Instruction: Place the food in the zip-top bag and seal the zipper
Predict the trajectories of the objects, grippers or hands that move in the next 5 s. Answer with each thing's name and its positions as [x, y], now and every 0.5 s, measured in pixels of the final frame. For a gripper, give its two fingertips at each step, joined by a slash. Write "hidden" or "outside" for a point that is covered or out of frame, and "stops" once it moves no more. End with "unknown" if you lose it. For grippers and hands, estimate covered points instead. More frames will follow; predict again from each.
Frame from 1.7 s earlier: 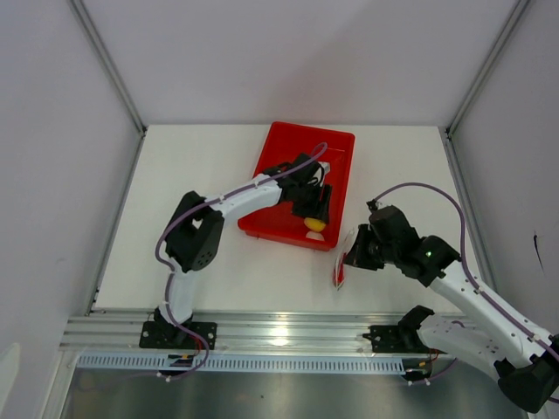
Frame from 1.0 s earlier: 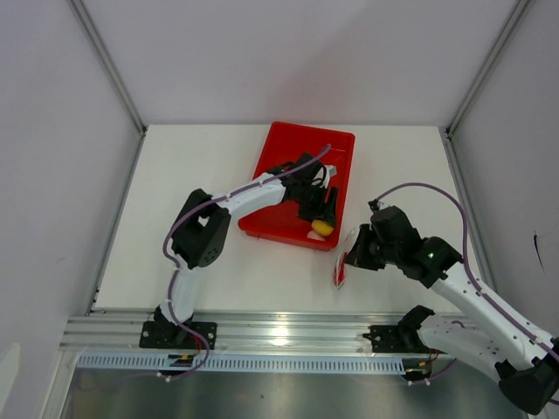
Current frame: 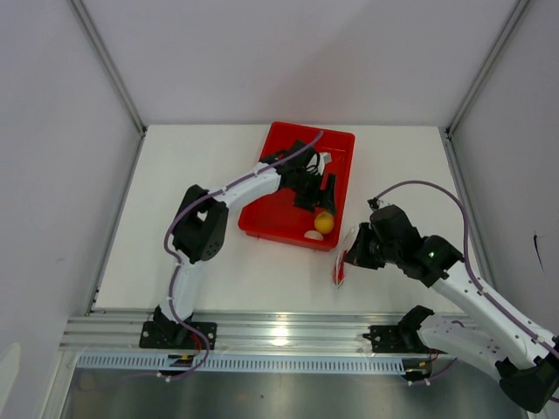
clear zip-top bag: [343, 258] [344, 258] [336, 260] [319, 262] [304, 264] [299, 263] [295, 262] [276, 257] [273, 265] [279, 266] [279, 267]
red chili pepper: [340, 269] [342, 269] [334, 271] [317, 274] [302, 277] [297, 276] [293, 273] [269, 270] [271, 275] [277, 274] [279, 275]
robot's left gripper: [316, 212]/[335, 214] [310, 215]/[329, 218] [295, 193]/[319, 196] [296, 245]/[309, 249] [295, 257]/[302, 260] [293, 264]/[298, 266] [293, 266]/[293, 266] [270, 252]/[270, 252] [264, 270]/[264, 270] [274, 269]/[274, 269] [275, 268]/[275, 268]
robot's right gripper: [345, 258]/[345, 258] [346, 258]/[346, 258] [342, 264]/[342, 264] [315, 267]/[315, 267] [305, 265]/[305, 265] [300, 264]/[300, 264] [298, 263]/[298, 263] [295, 263]/[295, 263] [291, 267]/[293, 267] [290, 264]/[302, 262] [304, 220]/[326, 221]

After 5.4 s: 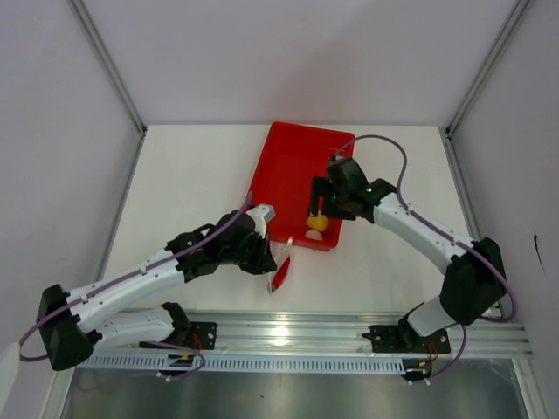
yellow lemon: [317, 221] [317, 221] [317, 221] [314, 229] [305, 251] [298, 266] [293, 270] [287, 277] [288, 281] [295, 283] hidden
clear zip-top bag: [279, 266] [279, 267] [279, 267] [281, 268] [286, 270] [286, 270] [280, 269] [278, 262] [284, 255] [294, 260] [298, 278]
red chili pepper: [279, 275] [279, 277] [279, 278] [280, 279] [281, 283] [278, 285] [269, 285] [266, 281] [272, 276] [283, 281] [290, 295]
robot's left gripper: [276, 267]/[276, 267] [276, 269]/[276, 269] [276, 270]/[276, 270] [277, 270]/[277, 270] [284, 271]/[284, 271] [288, 273]/[288, 273] [281, 274]/[281, 274] [285, 269]/[285, 269] [291, 266]/[291, 266] [297, 273]/[297, 273] [301, 286]/[301, 286]
robot's right gripper: [309, 213]/[333, 215] [305, 216]/[328, 215] [308, 220]/[328, 218] [310, 214]/[330, 213] [312, 236]/[327, 233] [280, 277]/[294, 268] [282, 281]/[297, 272] [278, 279]/[294, 273] [279, 276]/[296, 271] [291, 285]/[309, 278] [298, 283]/[316, 275]

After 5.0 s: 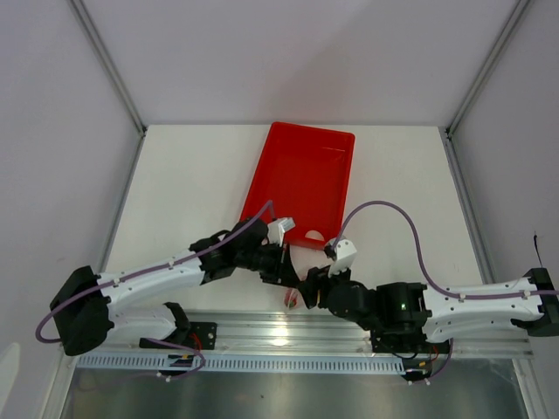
yellow lemon: hidden hidden [331, 225] [313, 212] [309, 221] stops
clear zip-top bag: [299, 279] [297, 284] [282, 272] [282, 270] [285, 268] [287, 265] [288, 261] [288, 260] [289, 261] [291, 261] [290, 265]
red chili pepper: [291, 296] [284, 296] [280, 282] [279, 280] [282, 280] [284, 278] [286, 273] [287, 272] [290, 270] [294, 266] [290, 275]
robot's left gripper: [302, 286]/[302, 286] [297, 284]/[297, 284] [281, 272]/[281, 272] [280, 271]/[280, 271] [281, 270]/[281, 270] [284, 266]/[284, 266] [286, 262]/[286, 262] [286, 261]/[286, 261] [281, 263]/[281, 263] [279, 260]/[279, 260] [281, 269]/[281, 269]
robot's right gripper: [298, 282]/[316, 275] [300, 283]/[317, 276] [324, 211]/[342, 212] [304, 202]/[320, 203] [298, 213]/[314, 213] [299, 208]/[325, 209] [291, 260]/[311, 259] [290, 266]/[305, 266] [309, 265]/[309, 265] [317, 264]/[317, 264] [300, 266]/[309, 264]

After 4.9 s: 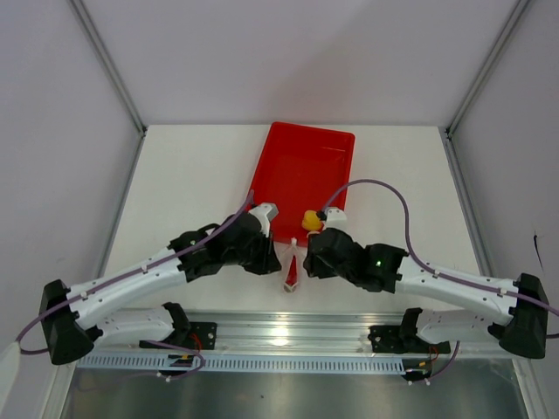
yellow lemon: [312, 221] hidden hidden hidden hidden [312, 221] [312, 221] [311, 221] [310, 220] [296, 258] [290, 274]
red chili pepper: [291, 273] [287, 279] [285, 276] [283, 275] [284, 277] [284, 276] [282, 276] [283, 277] [284, 277] [285, 282] [276, 286]
robot's right gripper: [305, 264]/[313, 263] [286, 262]/[296, 259] [301, 255]/[301, 255] [291, 255]/[301, 252] [289, 250]/[304, 246] [304, 202]/[328, 203] [299, 214]/[323, 214] [303, 220]/[321, 220] [309, 213]/[324, 212] [294, 261]/[306, 256] [288, 275]/[299, 268]

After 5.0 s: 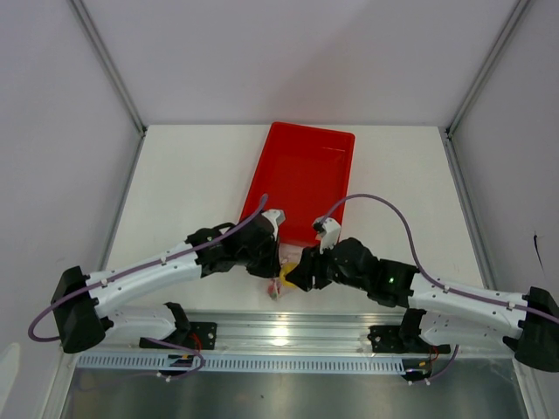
yellow lemon: [290, 275] [295, 278] hidden [300, 285] [300, 282] [281, 276] [267, 270] [267, 269] [267, 269] [266, 269] [271, 272]
pale egg: [323, 237] hidden hidden [323, 237] [323, 237] [323, 237] [323, 237] [323, 237] [325, 222] [328, 204] [329, 203]
clear zip-top bag: [284, 271] [276, 275] [284, 274] [296, 277] [298, 277] [280, 274] [266, 269] [266, 268] [266, 268] [265, 268] [270, 271]
red chili pepper: [275, 286] [272, 286] [278, 287] [290, 293] [293, 293] [275, 289] [261, 284] [260, 283] [260, 283] [259, 283] [264, 285]
robot's left gripper: [282, 274]/[282, 274] [291, 271]/[291, 271] [295, 272]/[295, 272] [297, 275]/[297, 275] [297, 276]/[297, 276] [272, 267]/[272, 267] [258, 266]/[258, 266] [258, 264]/[258, 264] [258, 264]/[258, 264] [258, 264]/[258, 264] [262, 267]/[262, 267]
robot's right gripper: [288, 276]/[300, 270] [289, 280]/[302, 274] [289, 281]/[306, 273] [290, 279]/[312, 268] [315, 269]/[327, 266] [316, 233]/[335, 234] [292, 205]/[313, 204] [305, 231]/[327, 226] [307, 236]/[320, 233] [308, 200]/[308, 200] [305, 189]/[320, 186]

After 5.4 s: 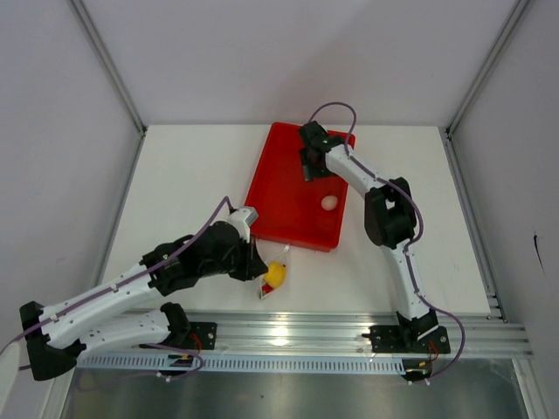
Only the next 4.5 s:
yellow lemon: [274, 274] [276, 276] [279, 278] [279, 278] [279, 278] [279, 278] [279, 278] [283, 280] [287, 282] [290, 283]
pale egg: [329, 203] [330, 204] [330, 204] [330, 205] [329, 205] [327, 205] [327, 207] hidden hidden [298, 269]
clear zip-top bag: [273, 272] [275, 274] [278, 275] [278, 275] [278, 275] [278, 275] [278, 275] [282, 278] [286, 279] [289, 279]
red chili pepper: [267, 287] [269, 288] [272, 290] [271, 290] [270, 290] [270, 290] [271, 291] [275, 293] [279, 294] [283, 294]
robot's left gripper: [267, 268]/[267, 268] [271, 271]/[271, 271] [271, 271]/[271, 271] [271, 271]/[271, 271] [271, 272]/[271, 272] [270, 272]/[270, 272] [271, 272]/[271, 272] [276, 274]/[276, 274] [282, 275]/[282, 275] [285, 275]/[285, 275]
robot's right gripper: [314, 179]/[334, 175] [315, 194]/[335, 190] [314, 200]/[334, 195] [319, 205]/[338, 198] [320, 207]/[337, 201] [322, 209]/[336, 203] [322, 210]/[335, 205] [321, 204]/[337, 202] [313, 255]/[325, 248] [296, 281]/[306, 271]

